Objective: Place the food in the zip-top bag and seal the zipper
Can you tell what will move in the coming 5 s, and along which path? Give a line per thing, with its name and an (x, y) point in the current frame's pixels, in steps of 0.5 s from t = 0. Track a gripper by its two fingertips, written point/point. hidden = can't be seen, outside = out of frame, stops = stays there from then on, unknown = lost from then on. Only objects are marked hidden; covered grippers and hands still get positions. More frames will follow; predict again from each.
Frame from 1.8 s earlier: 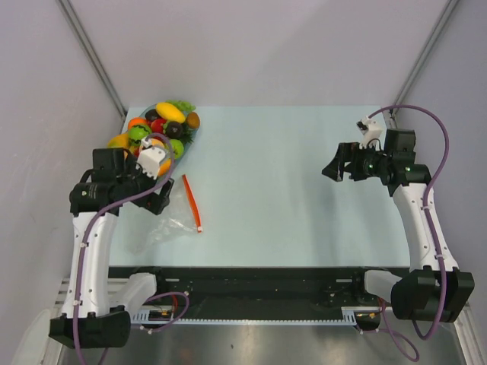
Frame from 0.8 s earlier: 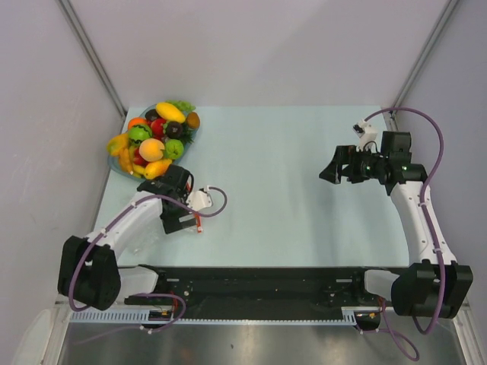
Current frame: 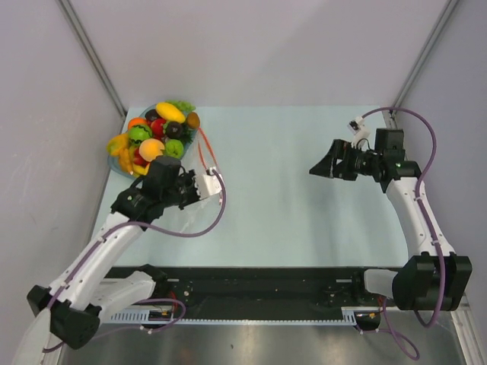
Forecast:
clear zip-top bag with orange zipper: (198, 182) (240, 179) (252, 182) (283, 170) (303, 169) (288, 177) (271, 179) (263, 180) (263, 189) (263, 198) (263, 205)
robot's left gripper: (200, 189)/(200, 189) (238, 186)/(238, 186) (250, 191)/(250, 191) (250, 188)/(251, 189) (241, 150)/(262, 168) (253, 164)/(272, 172) (254, 173)/(272, 176) (243, 174)/(246, 173) (240, 183)/(240, 183) (238, 202)/(238, 202) (240, 205)/(240, 205)
robot's right gripper: (310, 171)/(326, 173) (290, 153)/(297, 154) (269, 163)/(275, 163) (271, 173)/(271, 173) (315, 164)/(315, 164) (288, 176)/(288, 176) (270, 174)/(270, 174) (265, 173)/(265, 173) (297, 176)/(297, 176) (279, 190)/(291, 186) (277, 181)/(279, 180)

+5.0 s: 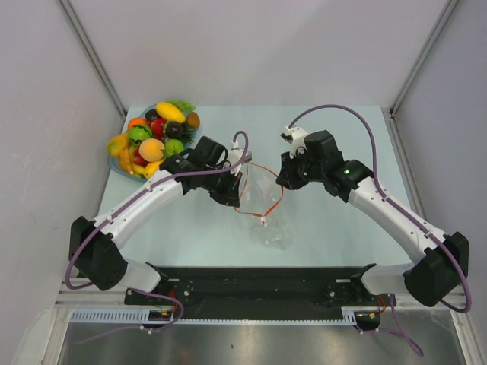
clear zip-top bag with orange zipper: (263, 205) (264, 205) (261, 205) (258, 204) (258, 203) (256, 206) (254, 210) (256, 207) (255, 198) (252, 191) (248, 187)
orange peach with leaf: (151, 150) hidden (151, 150) (151, 150) (151, 150) (151, 145) (199, 153) (239, 178) (245, 190) (250, 198) (244, 204)
robot's left gripper: (240, 205)/(240, 205) (211, 171)/(231, 180) (139, 146)/(166, 146) (138, 139)/(163, 144) (144, 143)/(167, 149) (144, 144)/(163, 149) (184, 125)/(201, 136) (234, 174)/(245, 188) (230, 187)/(244, 205) (211, 170)/(228, 182) (223, 175)/(223, 175)
robot's right gripper: (277, 181)/(279, 180) (281, 185)/(281, 185) (273, 187)/(273, 187) (267, 182)/(267, 182) (267, 183)/(267, 183) (264, 187)/(264, 187) (257, 190)/(257, 190) (253, 183)/(253, 183) (250, 179)/(250, 179) (255, 172)/(255, 172) (266, 168)/(266, 168)

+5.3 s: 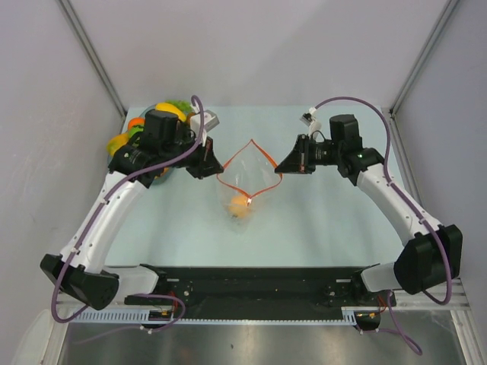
clear zip-top bag with orange zipper: (247, 185) (259, 196) (255, 197) (252, 198) (252, 198) (252, 198) (251, 198) stops
orange peach with leaf: (240, 206) (253, 224) stops
dark purple mangosteen: hidden hidden (174, 129) (174, 129) (174, 129) (174, 126) (185, 114) (242, 156) (243, 194) (248, 205) (248, 205)
robot's left gripper: (224, 169)/(224, 169) (206, 156)/(226, 166) (159, 121)/(183, 125) (162, 122)/(184, 127) (166, 124)/(186, 129) (167, 122)/(182, 127) (180, 98)/(196, 105) (242, 154)/(251, 168) (222, 145)/(239, 162) (151, 145)/(172, 157) (128, 127)/(150, 134)
robot's right gripper: (276, 170)/(276, 170) (274, 179)/(274, 179) (270, 177)/(270, 177) (269, 179)/(269, 179) (268, 180)/(268, 180) (268, 180)/(268, 180) (265, 180)/(265, 180) (259, 176)/(259, 176) stops

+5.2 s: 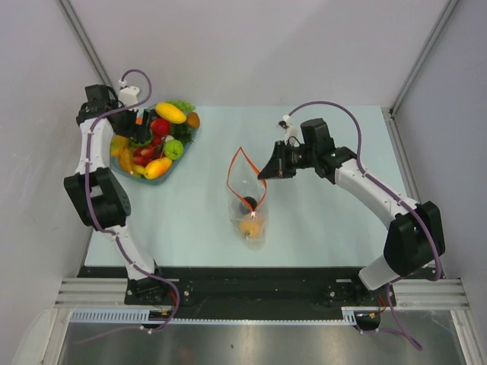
small green striped watermelon: (139, 135) (139, 135) (136, 129) (188, 140) (241, 180) (242, 198) (241, 204) stops
robot's left gripper: (128, 130)/(150, 136) (130, 129)/(151, 135) (130, 131)/(147, 136) (174, 107)/(191, 121) (236, 175)/(247, 191) (187, 141)/(207, 155) (115, 157)/(139, 157) (112, 157)/(133, 154) (118, 159)/(133, 157) (126, 157)/(128, 157) (116, 151)/(132, 148)

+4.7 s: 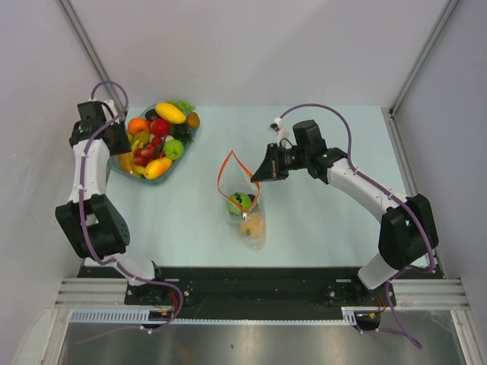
knobbly orange ginger root: (127, 158) (126, 158) (125, 157) (145, 146) (175, 134) (228, 167) (230, 179) (231, 177) (243, 185) (255, 200) (256, 207)
robot's left gripper: (118, 152)/(130, 150) (119, 151)/(135, 149) (123, 156)/(127, 156) (126, 153)/(126, 153) (154, 126)/(154, 126) (224, 168)/(224, 168) (224, 173)/(224, 173) (221, 170)/(221, 170) (234, 170)/(238, 168) (168, 136)/(190, 133) (108, 141)/(134, 149)

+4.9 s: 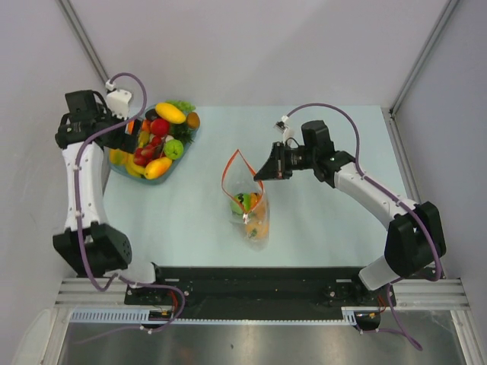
yellow-green mango: (118, 153) (118, 153) (117, 157) (116, 157) (117, 155) (118, 155) (117, 155) (121, 138) (209, 160) (235, 186) (236, 191)
robot's left gripper: (109, 134)/(136, 144) (105, 143)/(129, 148) (101, 147)/(122, 149) (112, 144)/(113, 144) (95, 137)/(119, 134) (100, 151)/(122, 145) (110, 154)/(124, 150) (107, 140)/(121, 135) (206, 143)/(219, 146) (231, 184)/(242, 186) (186, 148)/(208, 146)

